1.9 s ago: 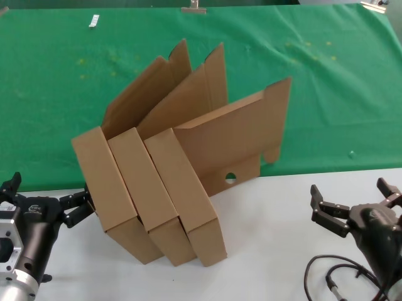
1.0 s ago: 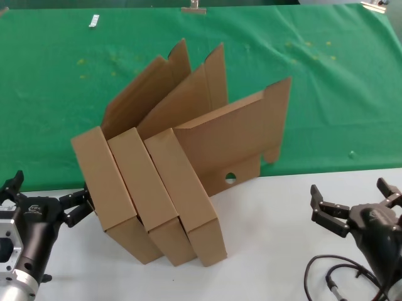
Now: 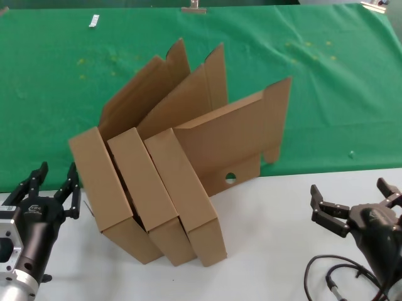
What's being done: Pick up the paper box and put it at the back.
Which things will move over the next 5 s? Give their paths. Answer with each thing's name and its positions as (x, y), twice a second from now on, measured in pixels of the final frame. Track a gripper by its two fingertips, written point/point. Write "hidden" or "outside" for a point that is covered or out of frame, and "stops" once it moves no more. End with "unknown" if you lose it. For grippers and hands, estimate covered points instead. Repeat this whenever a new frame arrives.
brown cardboard box with open lid: (215, 161) (215, 161) (215, 161) (215, 161) (215, 161) (215, 161) (215, 161) (215, 161) (215, 161) (225, 156) (249, 146)
robot's left gripper: (52, 180)/(82, 181) (62, 179)/(73, 179) (65, 179)/(70, 179) (63, 179)/(73, 179) (51, 180)/(82, 181) (40, 183)/(91, 185) (30, 186)/(96, 188) stops
robot's right gripper: (313, 191)/(379, 183) (313, 191)/(379, 183) (313, 191)/(379, 183) (313, 190)/(378, 181) (324, 168)/(383, 147) (294, 219)/(322, 169) (262, 274)/(268, 211) (229, 289)/(228, 229) (220, 278)/(220, 234) (221, 262)/(220, 245) (232, 251)/(232, 244)

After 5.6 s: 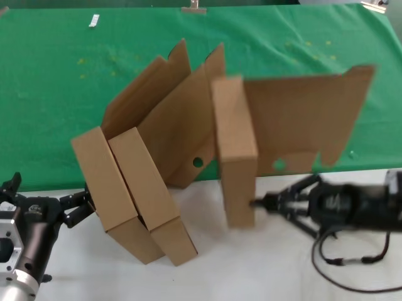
brown cardboard box with open lid: (278, 134) (313, 46) (303, 51) (315, 57) (329, 66) (340, 74) stops
robot's right gripper: (255, 207)/(256, 202) (296, 115)/(298, 111) (302, 120)/(302, 115) (343, 113)/(342, 109) (361, 141)/(360, 137) (353, 137)/(353, 131) (359, 119)/(360, 99) (349, 141)/(370, 103) (356, 188)/(394, 171) (335, 203)/(376, 194) (327, 207)/(374, 198)

